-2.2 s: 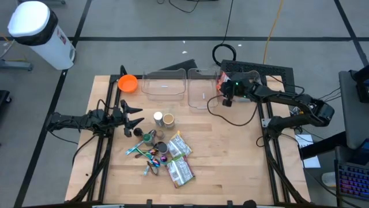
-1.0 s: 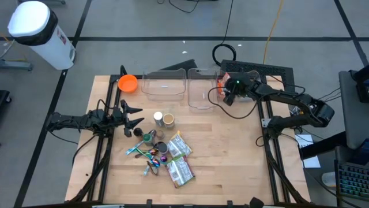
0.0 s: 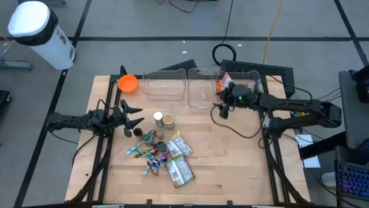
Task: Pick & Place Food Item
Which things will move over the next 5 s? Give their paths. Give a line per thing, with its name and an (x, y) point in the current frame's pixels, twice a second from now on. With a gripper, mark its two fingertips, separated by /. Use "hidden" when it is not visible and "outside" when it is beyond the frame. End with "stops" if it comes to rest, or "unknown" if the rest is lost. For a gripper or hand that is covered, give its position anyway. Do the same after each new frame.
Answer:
green and white snack bag: (180, 171) (180, 171) (180, 171) (180, 171) (181, 171) (182, 171) (184, 170) (191, 165) (201, 154) (210, 142) (219, 123)
robot's right gripper: (212, 103)/(215, 95) (204, 141)/(202, 132) (193, 171)/(189, 159) (185, 170)/(182, 160) (186, 169)/(184, 162) (187, 166)/(186, 163) (187, 164)/(187, 164) (194, 161)/(194, 161) (205, 148)/(205, 148) (217, 139)/(217, 139) (225, 118)/(225, 118)

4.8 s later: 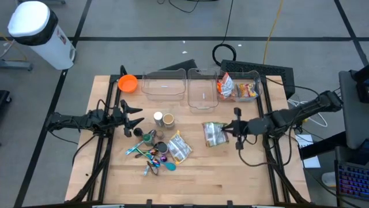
green and white snack bag: (216, 134) (226, 105) (240, 83) (248, 83) (246, 86) stops
robot's right gripper: (222, 128)/(222, 128) (231, 98)/(231, 98) (256, 77)/(256, 77) (254, 81)/(255, 81) (247, 86)/(248, 85) (243, 84)/(250, 81) (227, 92)/(233, 85) (219, 120)/(220, 109) (209, 137)/(209, 125) (192, 144)/(193, 133) (182, 148)/(182, 138)

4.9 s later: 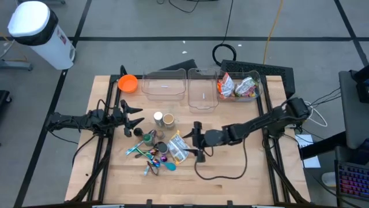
yellow and white snack bag: (179, 147) (179, 147) (181, 149) (191, 151) (192, 151) (192, 152) (193, 151) (195, 148) (198, 146) stops
robot's right gripper: (184, 148)/(183, 138) (180, 152)/(180, 142) (183, 153)/(183, 144) (201, 156)/(202, 146) (199, 152)/(200, 142) (187, 153)/(188, 144) (190, 151)/(190, 141) (197, 141)/(200, 132) (194, 144)/(196, 134) (195, 150)/(193, 140) (197, 146)/(196, 137)

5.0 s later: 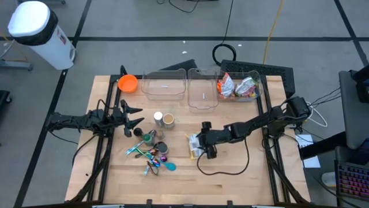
yellow and white snack bag: (198, 146) (202, 144) (207, 143) stops
robot's right gripper: (197, 146)/(196, 137) (201, 144)/(203, 135) (211, 143)/(213, 135) (210, 145)/(211, 135) (207, 148)/(207, 138) (208, 147)/(208, 138) (209, 146)/(210, 139) (208, 146)/(209, 140) stops

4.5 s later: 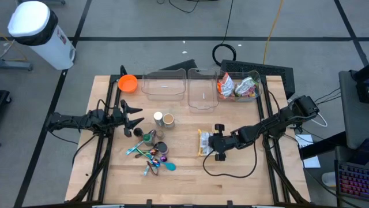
yellow and white snack bag: (208, 143) (208, 142) (208, 142) (213, 130) (226, 103) (238, 76) (238, 78) stops
robot's right gripper: (208, 144)/(208, 141) (208, 144)/(208, 142) (208, 142)/(208, 141) (211, 132)/(211, 131) (223, 102)/(223, 101) (241, 75)/(242, 74) (238, 77)/(239, 77) (238, 79)/(238, 78) (238, 76)/(245, 71) (227, 97)/(229, 88) (228, 123)/(228, 115)

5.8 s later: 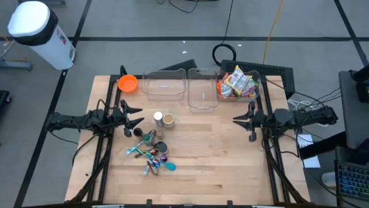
robot's right gripper: (235, 120)/(235, 118) (232, 123)/(232, 121) (232, 125)/(232, 124) (232, 125)/(232, 124) (232, 124)/(232, 123) (236, 118)/(236, 116) (236, 127)/(235, 125) (235, 119)/(235, 117) stops

